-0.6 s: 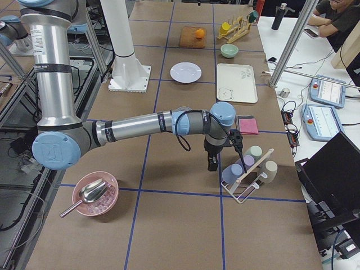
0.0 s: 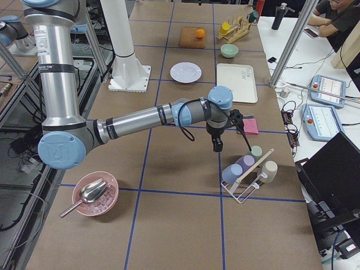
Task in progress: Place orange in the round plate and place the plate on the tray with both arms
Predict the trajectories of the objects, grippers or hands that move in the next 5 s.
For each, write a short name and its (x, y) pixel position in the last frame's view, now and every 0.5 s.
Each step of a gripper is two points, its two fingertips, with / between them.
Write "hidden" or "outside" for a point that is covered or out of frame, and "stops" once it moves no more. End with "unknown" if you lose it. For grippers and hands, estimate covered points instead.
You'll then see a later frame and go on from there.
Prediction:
orange: (200, 34) (200, 34) (200, 34) (200, 34) (200, 34) (200, 34) (199, 36) (196, 44) (192, 53) (191, 59) (190, 64)
left gripper: (217, 152)/(218, 150) (208, 134)/(209, 132) (199, 116)/(200, 114) (191, 101)/(192, 99) (187, 98)/(188, 96) (184, 95)/(185, 93) (181, 91)/(182, 89) (181, 87)/(182, 87) (181, 82)/(181, 85) stops
right gripper: outside outside outside (202, 31)/(202, 27) (202, 35)/(202, 30) (202, 37)/(202, 32) (202, 39)/(202, 35) (199, 47)/(199, 43) (197, 55)/(197, 51) stops

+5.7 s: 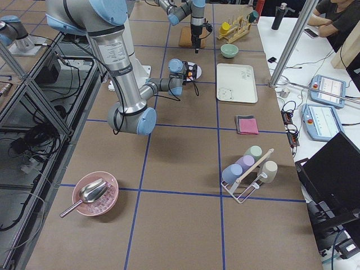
orange: (190, 71) (191, 70) (192, 68) (194, 61) (198, 52) (210, 57) (224, 67) (239, 77) hidden hidden hidden
round white plate: (186, 73) (186, 71) (187, 69) (191, 63) (196, 55) (207, 60) (220, 69) (234, 79) (235, 81) stops
left gripper: (183, 79)/(183, 82) (183, 78)/(183, 80) (184, 75)/(184, 77) (188, 68)/(188, 70) (192, 58)/(192, 61) (202, 61)/(202, 64) (214, 69)/(214, 72) (226, 77)/(226, 80) (231, 97)/(232, 98) (236, 120)/(237, 118) (229, 148)/(231, 146)
right gripper: (196, 53)/(197, 49) (197, 53)/(197, 49) (197, 53)/(197, 49) (198, 47)/(199, 43) (201, 39)/(201, 35) (202, 34)/(202, 31) (202, 31)/(203, 28) (203, 28)/(204, 25) (202, 24)/(202, 21) (201, 20)/(201, 17) (199, 16)/(200, 13)

